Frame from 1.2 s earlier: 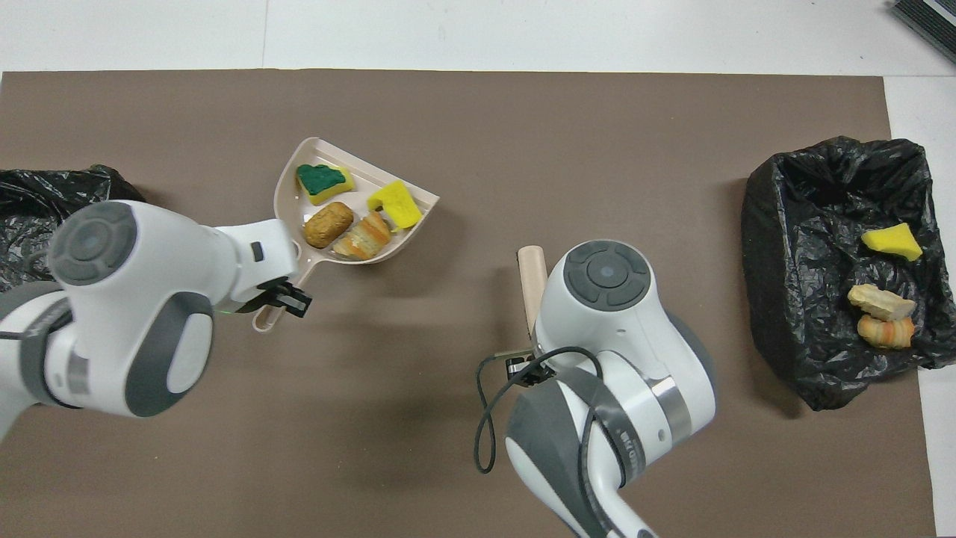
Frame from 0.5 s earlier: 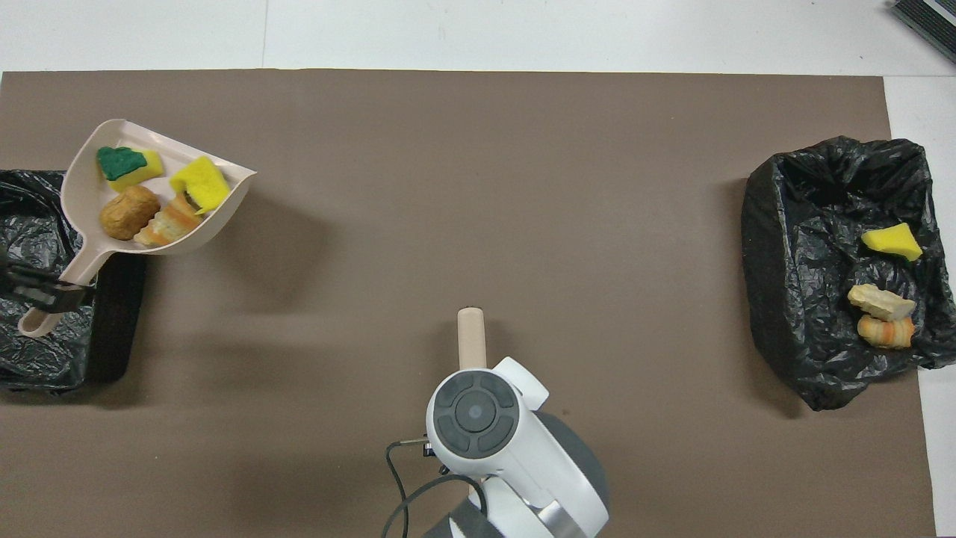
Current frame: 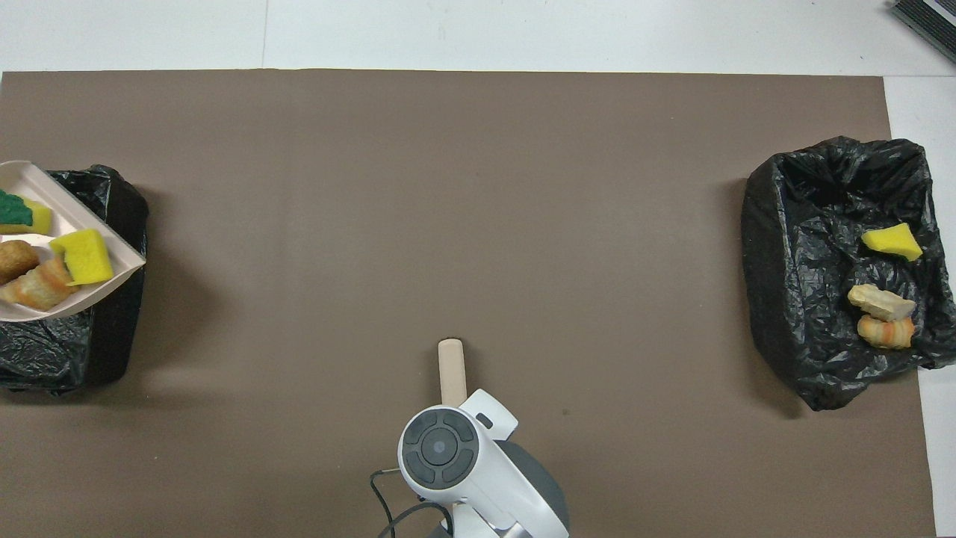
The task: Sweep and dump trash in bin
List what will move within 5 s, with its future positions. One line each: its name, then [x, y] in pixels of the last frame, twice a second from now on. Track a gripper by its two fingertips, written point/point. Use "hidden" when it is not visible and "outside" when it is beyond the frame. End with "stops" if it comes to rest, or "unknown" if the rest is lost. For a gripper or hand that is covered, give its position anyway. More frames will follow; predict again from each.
beige dustpan: [39, 254] [3, 324] hidden hidden [2, 262] [67, 215] [237, 201] [387, 196] [451, 217] [467, 240] [471, 245]
yellow sponge piece: [84, 256] [19, 318] [59, 328] stops
brown oval bread: [10, 262] hidden [28, 279] stops
striped bread roll: [42, 285] hidden [16, 336] stops
robot's left gripper: outside outside outside outside outside outside [197, 289]/[175, 279] [400, 277]/[379, 277] [460, 287]/[441, 289] [475, 313]/[456, 313] [484, 310]/[446, 312]
robot's right gripper: [468, 471]/[452, 472] [482, 459]/[424, 463] [531, 414]/[460, 416] [622, 341]/[546, 350] [747, 280]/[668, 295] [840, 252]/[758, 265] [904, 248]/[816, 253] [909, 258]/[821, 261] [910, 272]/[826, 271] stops

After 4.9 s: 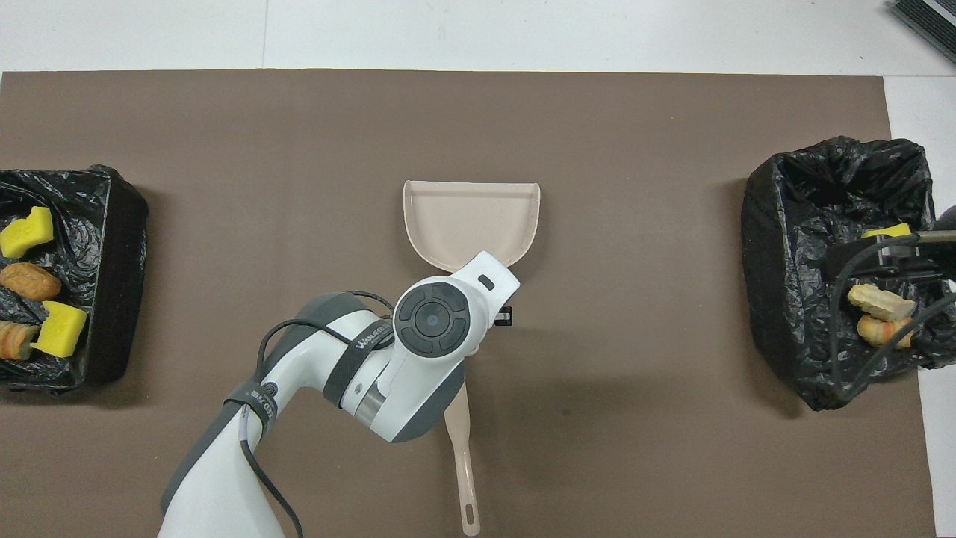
robot's left gripper: [483, 314]/[453, 315] [425, 282]/[368, 290] [316, 291]/[252, 297] [209, 307]/[144, 312] [99, 305]/[31, 309] [18, 262]/outside [21, 293]/outside [55, 303]/outside [54, 295]/outside stops

